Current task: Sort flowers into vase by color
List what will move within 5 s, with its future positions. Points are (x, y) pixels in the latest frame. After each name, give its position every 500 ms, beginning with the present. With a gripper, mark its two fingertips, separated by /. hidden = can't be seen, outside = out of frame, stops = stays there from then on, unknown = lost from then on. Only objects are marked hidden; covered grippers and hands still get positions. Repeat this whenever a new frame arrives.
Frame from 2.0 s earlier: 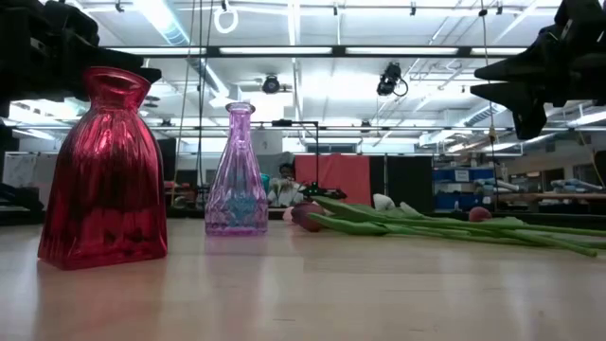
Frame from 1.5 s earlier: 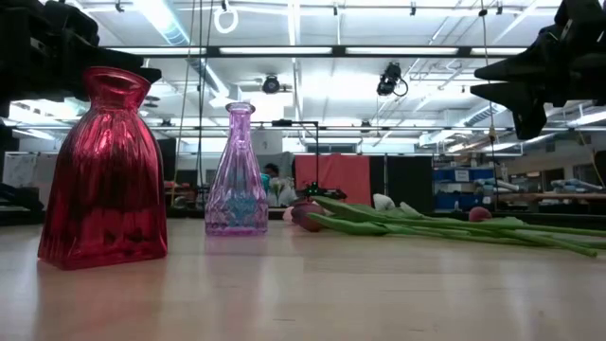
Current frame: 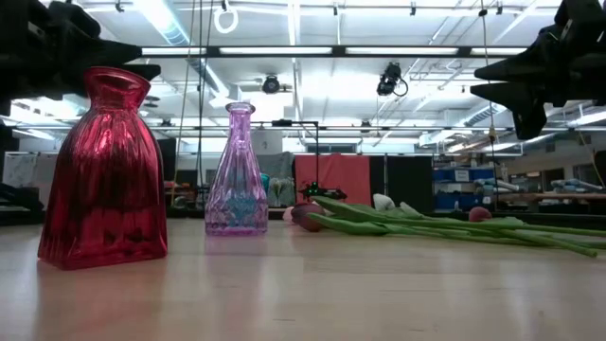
white tulip: (371, 218) (371, 218) (371, 218) (371, 218) (371, 218) (371, 218) (371, 218) (371, 218) (368, 204) (346, 148) (311, 88)
robot's left gripper: (159, 70)/(141, 53) (160, 62)/(142, 39) (185, 98)/(184, 78) (246, 77)/(252, 61) (311, 90)/(316, 74) (346, 137)/(352, 131) (374, 167)/(377, 168) (375, 209)/(371, 220) (363, 223)/(361, 225) (332, 140)/(331, 142) (296, 88)/(295, 89)
robot's right gripper: (474, 77)/(471, 91) (474, 77)/(470, 91) (470, 77)/(470, 90) (471, 66)/(471, 79) (469, 79)/(467, 92) (471, 109)/(470, 118) (469, 112)/(468, 120) (465, 111)/(466, 118) (463, 109)/(465, 116) stops

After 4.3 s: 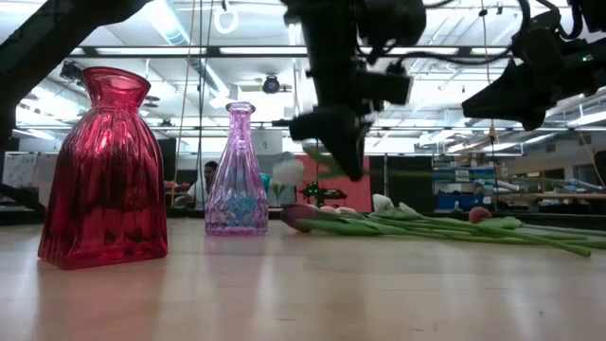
white tulip: (360, 172) (325, 112) (290, 49) (235, 70) (219, 80) (220, 81) (202, 87) (204, 89) (204, 96) (214, 101) (215, 103)
robot's left gripper: (354, 174)/(353, 176) (301, 113)/(299, 114) (276, 55)/(276, 55) (205, 76)/(203, 77) (210, 58)/(208, 59) (208, 55)/(206, 57) (185, 64)/(183, 65) (190, 59)/(188, 60) (190, 67)/(188, 69) (213, 82)/(210, 83) (220, 89)/(205, 96)
robot's right gripper: (462, 108)/(464, 114) (461, 104)/(463, 111) (460, 107)/(463, 113) (450, 88)/(450, 97) (444, 101)/(446, 108) (444, 100)/(446, 107) (443, 97)/(445, 104) stops

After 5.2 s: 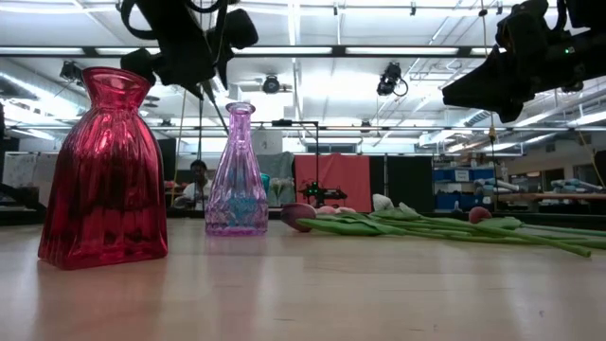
robot's left gripper: (227, 86)/(204, 96) (246, 64)/(214, 88) (239, 51)/(231, 66) (209, 53)/(213, 53) (182, 91)/(185, 75) (179, 109)/(185, 94) (181, 125)/(187, 111) (189, 140)/(199, 128) (208, 117)/(219, 112) (207, 128)/(218, 125) (205, 127)/(213, 121)
robot's right gripper: (442, 94)/(444, 101) (442, 93)/(443, 100) (441, 86)/(442, 93) (441, 80)/(441, 88) (442, 78)/(441, 87) (443, 78)/(441, 87) (443, 79)/(441, 89) (445, 81)/(442, 90) (445, 79)/(442, 89) (445, 100)/(444, 108) (437, 142)/(439, 147)

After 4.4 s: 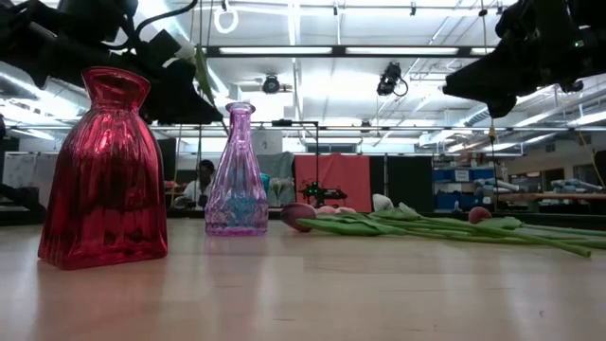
white tulip: (443, 216) (443, 216) (443, 216) (443, 216) (431, 213) (419, 210) (388, 122) (356, 38) (345, 35) (343, 43) (336, 53)
pink tulip: (419, 224) (419, 224) (419, 224) (419, 224) (412, 226) (405, 227) stops
robot's left gripper: (212, 121)/(222, 118) (200, 126)/(208, 119) (204, 128)/(213, 125) (197, 153)/(204, 148) (198, 157)/(202, 147) (202, 149)/(203, 137) (224, 115)/(226, 100) (275, 86)/(282, 73) (332, 47)/(337, 30) (340, 48)/(345, 32) (339, 46)/(339, 45)
robot's right gripper: (445, 84)/(443, 93) (431, 124)/(432, 130) (453, 181)/(456, 183) (417, 203)/(421, 204) (420, 231)/(421, 230) (416, 202)/(416, 202) (381, 116)/(381, 116) (347, 25)/(347, 25) (334, 14)/(334, 14) (331, 15)/(331, 15) (333, 13)/(333, 21)

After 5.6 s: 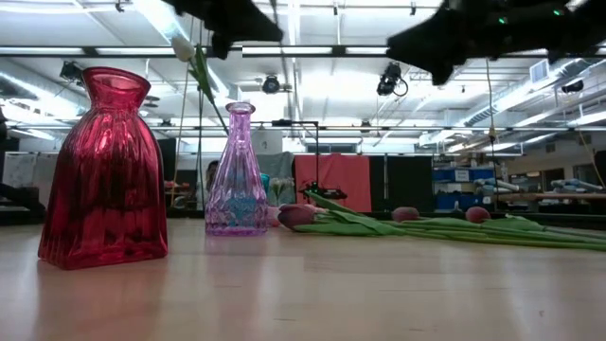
white tulip: (278, 28) (245, 55) (249, 68) (246, 85) (259, 92) stops
pink tulip: (405, 227) (405, 227) (405, 227) (405, 227) (405, 227) (405, 227) (405, 227) (405, 227) (408, 226) (398, 153) (380, 32)
robot's left gripper: (281, 38)/(281, 38) (248, 59)/(249, 59) (251, 70)/(252, 70) (248, 88)/(251, 85) (221, 96)/(229, 85) (182, 93)/(186, 79) (182, 94)/(185, 80) (196, 74)/(200, 55) (195, 64)/(197, 36) (208, 26)/outside (248, 18)/outside
robot's right gripper: (388, 43)/(387, 53) (418, 71)/(417, 79) (418, 71)/(416, 79) (417, 72)/(416, 80) (418, 72)/(416, 80) (405, 113)/(405, 120) (399, 188)/(398, 188) (382, 220)/(381, 216) (400, 232)/(400, 232) (389, 145)/(389, 145) outside/(356, 0)

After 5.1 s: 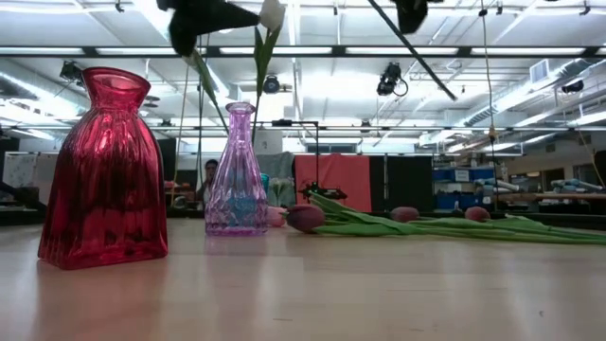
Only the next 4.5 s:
pink tulip: (377, 8) (345, 9) (347, 11) (345, 9) (342, 11) (301, 12) (249, 13) (214, 16) (213, 32) (223, 41)
robot's left gripper: (260, 18)/outside (287, 8)/outside outside outside outside outside outside outside (222, 26)/(223, 25) (233, 30)/(234, 29)
robot's right gripper: outside outside outside outside outside outside outside/(389, 14) (407, 31)/(401, 42) (396, 63)/(392, 71) (395, 66)/(391, 74)

